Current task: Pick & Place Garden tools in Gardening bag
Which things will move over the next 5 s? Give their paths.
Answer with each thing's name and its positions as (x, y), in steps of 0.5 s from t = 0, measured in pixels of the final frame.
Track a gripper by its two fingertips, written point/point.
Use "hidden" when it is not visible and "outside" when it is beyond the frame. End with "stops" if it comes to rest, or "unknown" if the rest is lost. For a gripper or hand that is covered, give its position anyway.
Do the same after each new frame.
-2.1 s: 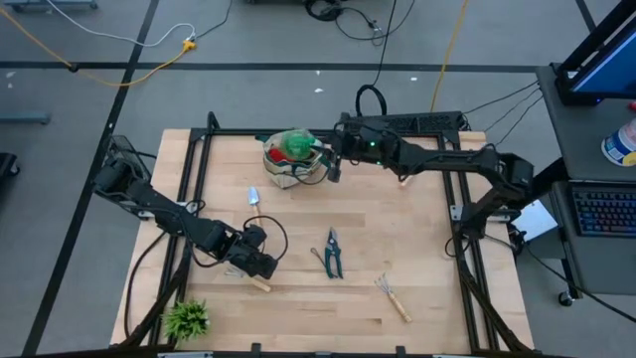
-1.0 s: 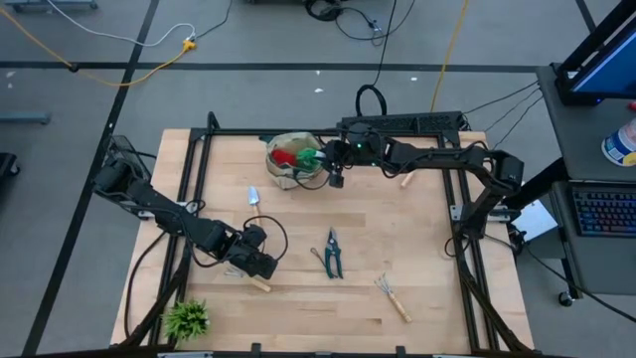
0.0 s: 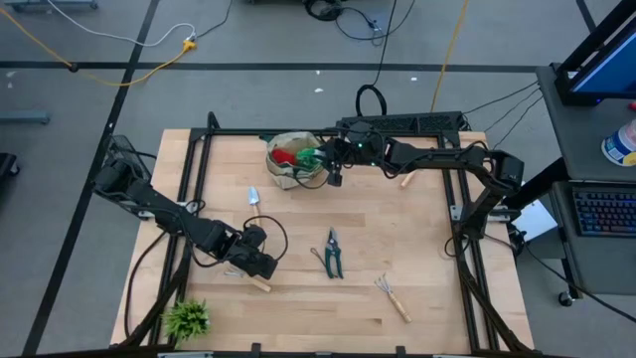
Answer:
robot's left gripper: (259, 258)/(273, 266) (259, 258)/(273, 266) (259, 258)/(273, 266) (259, 258)/(273, 266) (259, 258)/(273, 266) (260, 258)/(273, 267) (261, 258)/(274, 268) (265, 256)/(276, 269) (266, 253)/(277, 265) (278, 229)/(289, 242) (289, 215)/(298, 230)
robot's right gripper: (313, 155)/(314, 150) (311, 145)/(313, 140) (315, 150)/(316, 146) (311, 148)/(314, 138) (309, 145)/(312, 137) (302, 139)/(304, 131) (302, 133)/(304, 125) (324, 137)/(327, 128) (370, 140)/(376, 134) (388, 147)/(395, 141) (397, 151)/(405, 145)

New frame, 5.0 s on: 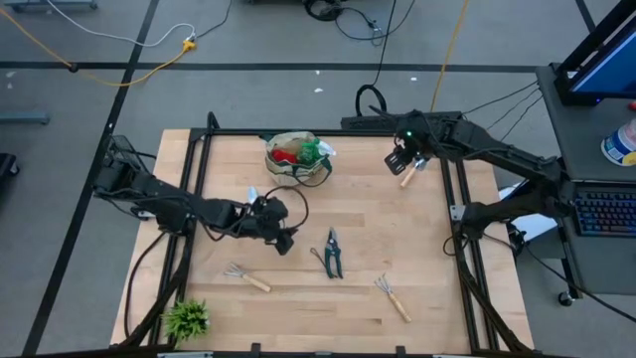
robot's left gripper: (289, 215)/(298, 230) (276, 206)/(284, 221) (258, 202)/(261, 218) (254, 204)/(256, 221) stops
robot's right gripper: (397, 151)/(405, 145) (404, 162)/(414, 159) (412, 174)/(423, 174) (407, 173)/(420, 176) (407, 166)/(419, 171) (404, 165)/(416, 170) (407, 167)/(419, 173) (407, 167)/(418, 174) (406, 170)/(417, 176) (406, 171)/(415, 176) (404, 176)/(410, 179)

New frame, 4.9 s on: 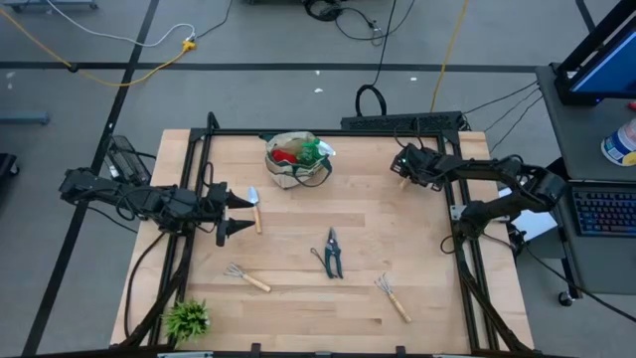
narrow trowel with wooden handle: (413, 169) (407, 168) (396, 160) (389, 141) (379, 133) (368, 150) (358, 174) (348, 198) (331, 216) (313, 233) (304, 241)
robot's left gripper: (255, 205)/(255, 222) (255, 206)/(255, 222) (255, 206)/(255, 222) (256, 201)/(255, 213) (259, 184)/(258, 189) (275, 187)/(273, 188) (290, 182)/(287, 184) (294, 179)/(291, 180) (299, 186)/(298, 186) (300, 194)/(302, 194) (299, 206)/(301, 209)
robot's right gripper: (404, 175)/(412, 179) (403, 179)/(406, 180) (393, 171)/(396, 172) (385, 143)/(387, 143) (375, 136)/(377, 134) (369, 146)/(371, 142) (364, 163)/(366, 158) (350, 193)/(349, 190) (328, 208)/(327, 206) (314, 229)/(312, 229) (298, 232)/(296, 233)

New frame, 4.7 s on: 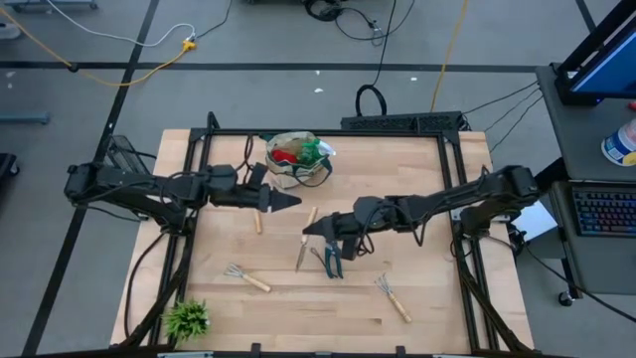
narrow trowel with wooden handle: (306, 240) (302, 241) (298, 243) (294, 245) (294, 245) (294, 244) (293, 244) (292, 241) (291, 230) (290, 208) (287, 177)
robot's left gripper: (300, 200)/(301, 201) (299, 208)/(301, 211) (308, 215)/(310, 219) (310, 213)/(312, 216) (311, 216)/(311, 217) (311, 216)/(311, 217) (311, 217)/(311, 219) (310, 215)/(310, 216) (308, 207)/(309, 208) (301, 182)/(301, 184) (289, 147)/(291, 149)
robot's right gripper: (306, 230)/(305, 231) (295, 234)/(293, 234) (295, 234)/(293, 234) (295, 234)/(293, 234) (295, 234)/(294, 234) (295, 232)/(293, 232) (296, 234)/(293, 233) (298, 234)/(293, 231) (306, 226)/(301, 222) (325, 209)/(321, 203) (356, 209)/(355, 199)

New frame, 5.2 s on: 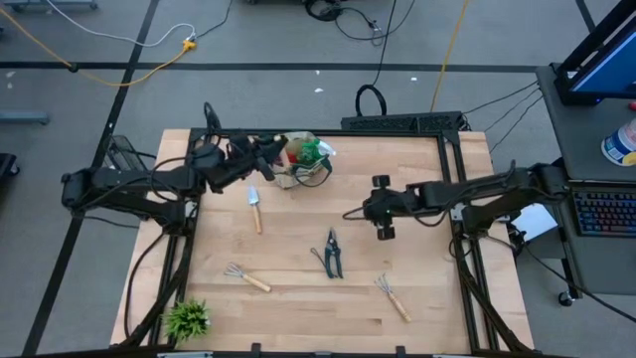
narrow trowel with wooden handle: (286, 164) (276, 140) (286, 129) (291, 144) (294, 156) stops
robot's left gripper: (285, 135)/(287, 137) (277, 115)/(280, 117) (290, 105)/(293, 107) (294, 112)/(298, 114) (297, 120)/(300, 122) (297, 124)/(302, 127) (297, 125)/(304, 128) (287, 111)/(293, 114) (277, 144)/(283, 148) (273, 186)/(278, 191) (265, 197)/(270, 202)
robot's right gripper: (365, 213)/(365, 203) (382, 222)/(382, 213) (392, 227)/(392, 218) (399, 227)/(399, 217) (398, 226)/(398, 217) (397, 226)/(397, 216) stops

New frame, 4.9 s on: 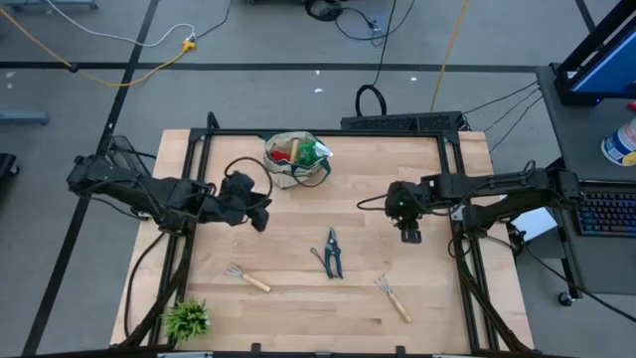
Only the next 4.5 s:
robot's left gripper: (267, 195)/(272, 200) (262, 209)/(262, 217) (260, 211)/(257, 217) (256, 213)/(251, 218) (256, 216)/(250, 220) (262, 220)/(256, 223) (262, 218)/(256, 221) (259, 221)/(252, 224) stops

